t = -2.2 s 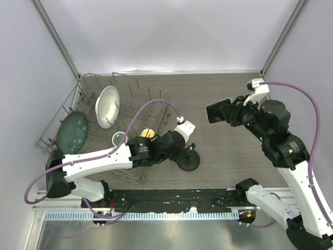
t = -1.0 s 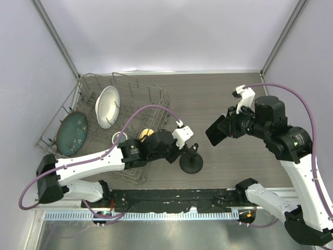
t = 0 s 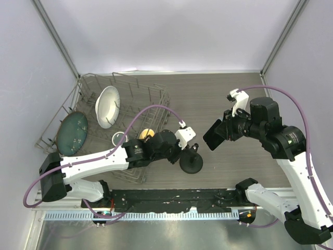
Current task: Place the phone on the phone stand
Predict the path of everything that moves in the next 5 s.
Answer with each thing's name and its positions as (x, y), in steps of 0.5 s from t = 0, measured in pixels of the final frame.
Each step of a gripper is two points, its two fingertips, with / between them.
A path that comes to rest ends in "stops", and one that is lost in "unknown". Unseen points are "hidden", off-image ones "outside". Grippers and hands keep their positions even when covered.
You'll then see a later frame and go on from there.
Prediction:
black smartphone: (214, 134) (214, 135) (214, 135) (213, 137) (207, 151) (197, 155) (187, 155) (180, 155) (182, 157) (187, 151) (185, 151)
black phone stand with round base: (190, 158) (190, 158) (190, 158) (192, 159) (191, 160) (192, 162) (193, 164) (193, 166) (193, 166) (188, 154) (186, 154)
robot's left gripper: (182, 149)/(185, 153) (183, 149)/(185, 152) (183, 148)/(186, 152) (185, 149)/(186, 151) (184, 148)/(186, 150) (186, 148)/(187, 150) (187, 150)/(188, 152) (188, 151)/(188, 153) (187, 150)/(187, 152) (179, 138)/(181, 140) (176, 138)/(178, 139)
robot's right gripper: (216, 130)/(218, 129) (216, 131)/(218, 130) (215, 131)/(217, 130) (214, 132)/(216, 131) (208, 147)/(209, 145) (199, 157)/(199, 154) (181, 160)/(181, 157) (179, 158)/(179, 155) (180, 160)/(180, 157) (188, 147)/(189, 145) (187, 145)/(189, 144)

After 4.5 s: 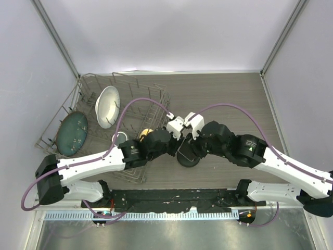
black smartphone: (188, 150) (185, 151) (183, 151) (182, 152) (181, 152) (184, 149) (187, 148) (188, 147) (188, 146) (191, 139) (194, 128)
black phone stand with round base: (188, 153) (186, 154) (184, 154) (183, 155) (183, 155) (187, 155) (190, 155) (191, 155) (191, 154) (194, 147) (196, 137)
robot's left gripper: (179, 138)/(181, 140) (175, 138)/(177, 139) (172, 142)/(174, 143) (169, 143)/(170, 144) (167, 144)/(169, 144) (161, 142)/(166, 144) (167, 146)/(176, 152) (170, 141)/(178, 148) (170, 142)/(178, 149) (168, 141)/(177, 149) (164, 141)/(172, 149)
robot's right gripper: (189, 147)/(190, 145) (186, 145)/(189, 144) (183, 147)/(186, 146) (180, 148)/(182, 147) (179, 148)/(181, 147) (185, 145)/(187, 143) (190, 148)/(201, 143) (196, 146)/(198, 145) (191, 146)/(196, 143) (192, 142)/(194, 141) (198, 123)/(199, 122)

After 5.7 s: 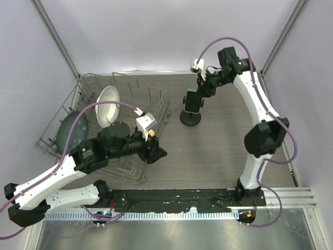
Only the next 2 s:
black smartphone: (193, 102) (191, 98) stops
black phone stand with round base: (191, 112) (188, 107) (187, 106) stops
robot's right gripper: (195, 96)/(195, 95) (192, 91)/(192, 89) (189, 91)/(189, 89) (185, 96)/(188, 86) (193, 79)/(204, 70)

